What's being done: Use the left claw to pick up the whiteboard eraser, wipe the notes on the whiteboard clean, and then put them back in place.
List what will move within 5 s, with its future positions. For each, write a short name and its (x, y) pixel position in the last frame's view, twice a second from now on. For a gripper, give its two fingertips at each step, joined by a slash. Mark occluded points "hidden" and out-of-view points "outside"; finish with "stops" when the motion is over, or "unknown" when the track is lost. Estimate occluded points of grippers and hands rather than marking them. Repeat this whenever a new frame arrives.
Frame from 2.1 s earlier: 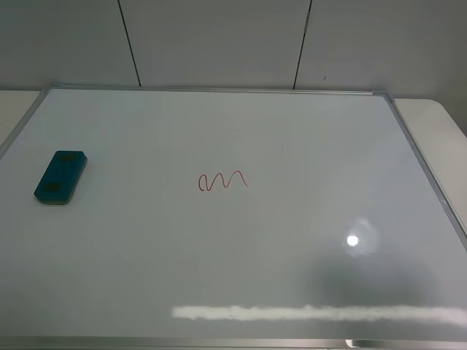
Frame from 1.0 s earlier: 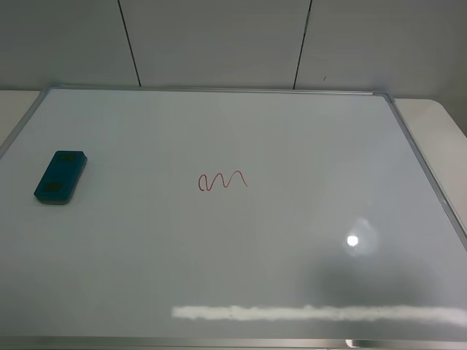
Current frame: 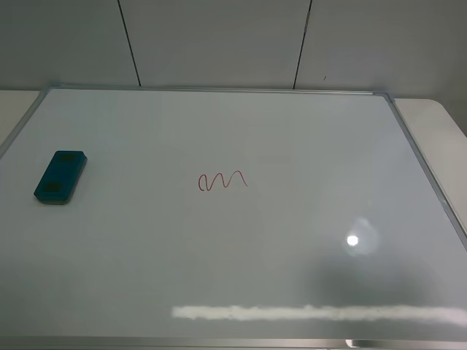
teal whiteboard eraser: (61, 177) (61, 177) (61, 177) (61, 177) (61, 177) (61, 177) (61, 177) (64, 176) (84, 162) (130, 137) (171, 149)
black two-finger gripper: outside outside outside (11, 161)/(73, 163) (29, 167)/(86, 170) (35, 173)/(90, 176) (40, 173)/(86, 176) (48, 173)/(80, 174) (68, 159)/(100, 160) (115, 133)/(146, 137) (158, 144)/(187, 152)

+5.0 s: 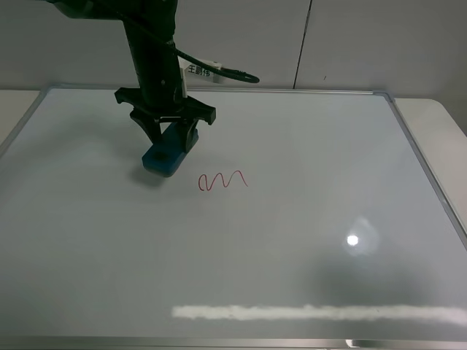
teal whiteboard eraser: (171, 149) (189, 166) (198, 171) (221, 182) (244, 193) (226, 183) (196, 166) (178, 159) (207, 186) (231, 180) (149, 126)
black two-finger gripper: (158, 144)/(187, 152) (178, 159)/(203, 170) (187, 162)/(210, 175) (211, 173)/(234, 187) (234, 184)/(257, 198) (216, 174)/(240, 187) (185, 158)/(210, 169) (167, 151)/(192, 162) (197, 176)/(221, 190) (219, 172)/(246, 185) (135, 121)/(165, 127)

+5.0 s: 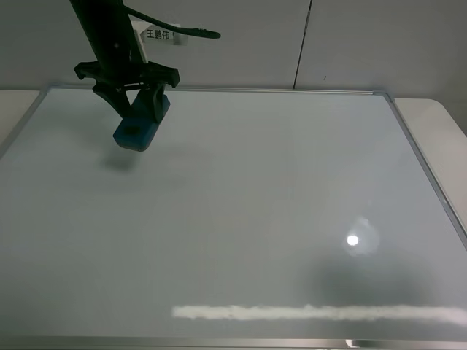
teal whiteboard eraser: (142, 121) (83, 153) (58, 160) (64, 166) (70, 171) stops
black two-finger gripper: (128, 117)/(158, 122) (68, 151)/(101, 153) (42, 159)/(75, 160) (36, 159)/(81, 160) (26, 146)/(82, 146) (0, 69)/(58, 69) outside outside outside outside outside

